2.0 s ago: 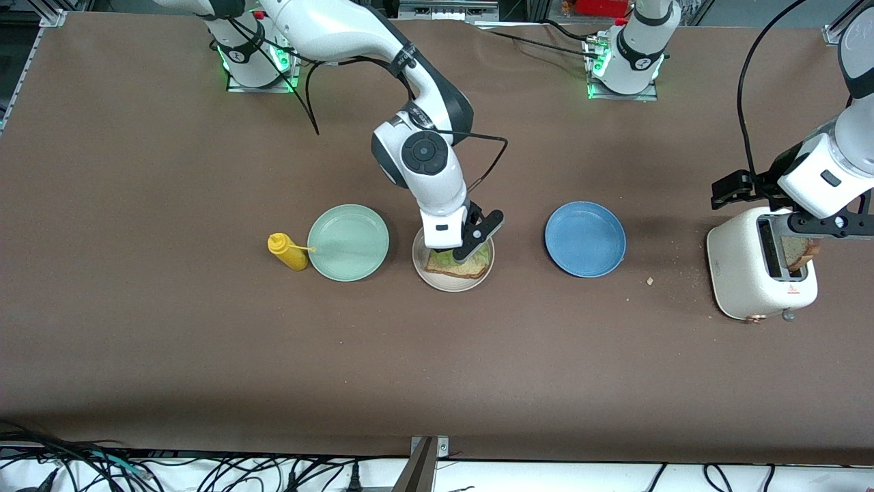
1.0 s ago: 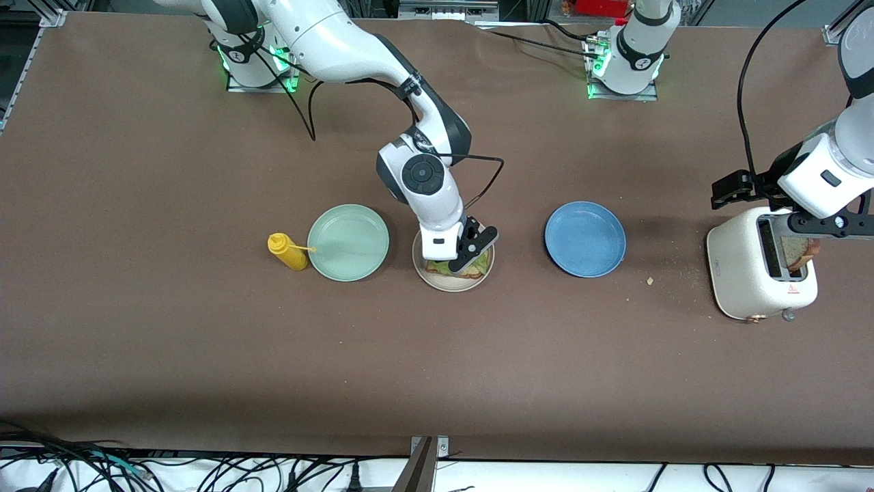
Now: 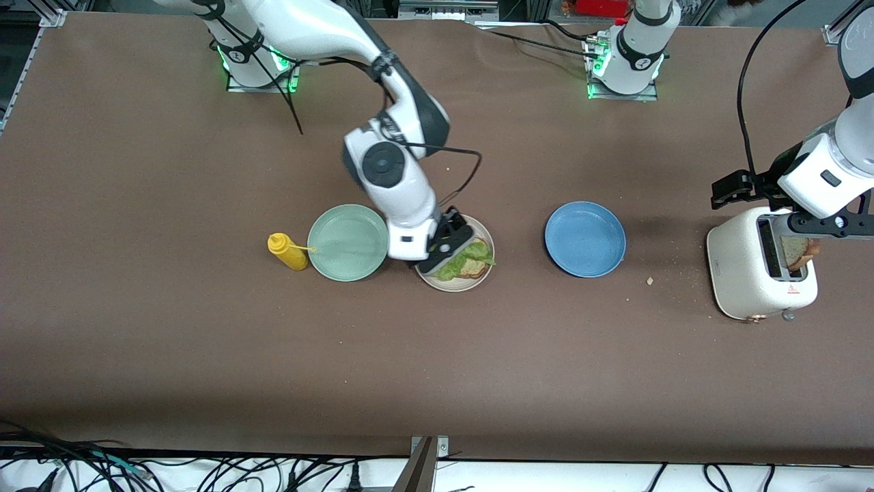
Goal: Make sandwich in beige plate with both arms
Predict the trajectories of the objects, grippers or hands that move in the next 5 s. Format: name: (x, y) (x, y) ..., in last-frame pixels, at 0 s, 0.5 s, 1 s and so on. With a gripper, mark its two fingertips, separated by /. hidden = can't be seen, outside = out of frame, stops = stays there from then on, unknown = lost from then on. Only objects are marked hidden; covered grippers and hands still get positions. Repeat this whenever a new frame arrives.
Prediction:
bread slice: (796, 246) (796, 246) (796, 246) (795, 245) (794, 243) (796, 244) (796, 243) (818, 243) (762, 240) (640, 235) (539, 239)
robot's left gripper: (715, 203)/(768, 205) (719, 204)/(773, 205) (734, 211)/(786, 210) (815, 241)/(869, 241) (790, 250)/(837, 250) (781, 235)/(826, 235) (790, 234)/(806, 234) (822, 233)/(826, 233) (806, 226)/(811, 226) (640, 225)/(643, 226) (553, 235)/(555, 235)
robot's right gripper: (424, 264)/(455, 239) (301, 269)/(340, 245) (165, 217)/(208, 198) (94, 152)/(149, 142) (83, 148)/(142, 143) (91, 146)/(148, 141) (77, 145)/(134, 141) (81, 146)/(137, 141) (81, 147)/(137, 143) (63, 148)/(118, 147) (59, 149)/(114, 149)

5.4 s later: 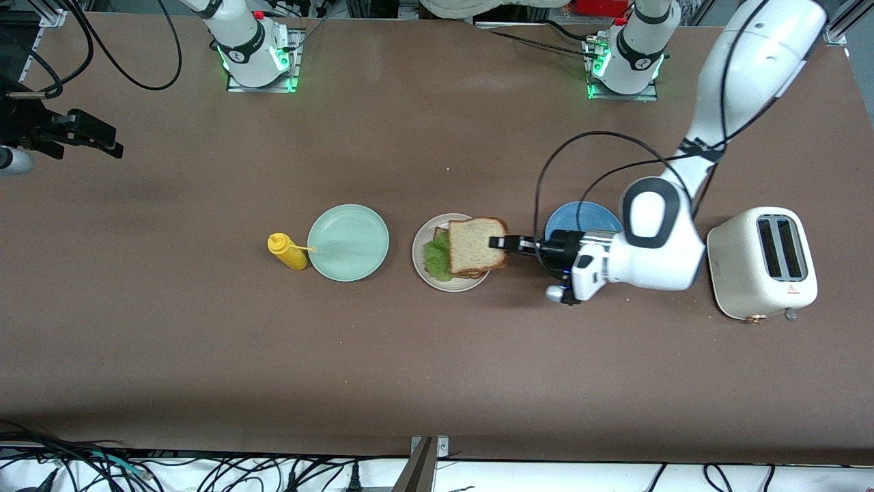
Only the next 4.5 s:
bread slice: (477, 246) (458, 244) (457, 248) (459, 252) stops
robot's left gripper: (491, 241)/(493, 241) (471, 240)/(472, 241) (467, 240)/(472, 244) (477, 245)/(491, 259) (498, 255)/(517, 274) (556, 254)/(584, 274) (627, 234)/(671, 248) (690, 194)/(747, 202) (698, 170)/(754, 177) (699, 166)/(754, 172)

